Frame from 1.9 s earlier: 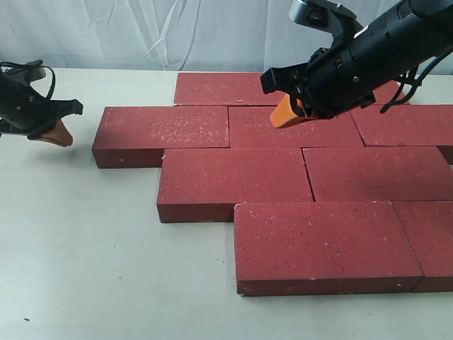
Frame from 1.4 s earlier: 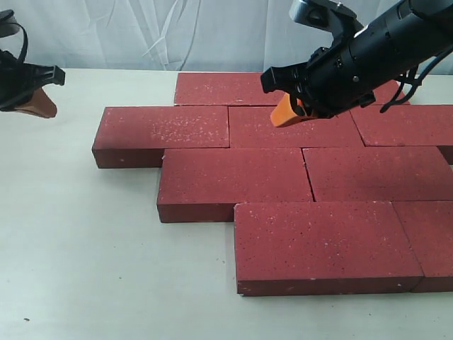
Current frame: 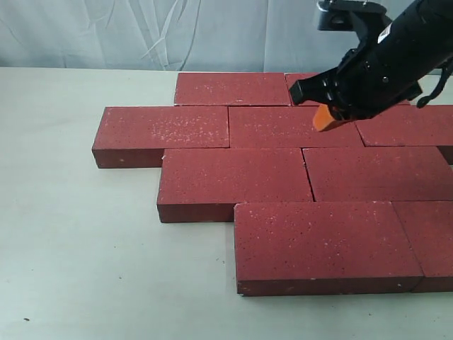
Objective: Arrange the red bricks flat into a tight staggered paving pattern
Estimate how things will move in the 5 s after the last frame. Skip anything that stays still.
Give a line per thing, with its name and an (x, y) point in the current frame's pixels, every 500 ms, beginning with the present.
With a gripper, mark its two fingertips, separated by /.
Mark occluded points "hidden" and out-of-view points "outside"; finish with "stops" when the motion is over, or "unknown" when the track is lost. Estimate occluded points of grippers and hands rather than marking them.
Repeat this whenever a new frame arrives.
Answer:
robot's right gripper: (315, 126)/(315, 126) (388, 108)/(388, 108) (430, 141)/(430, 141) outside (452, 162)/(452, 162) (452, 161)/(452, 161) outside outside outside outside outside

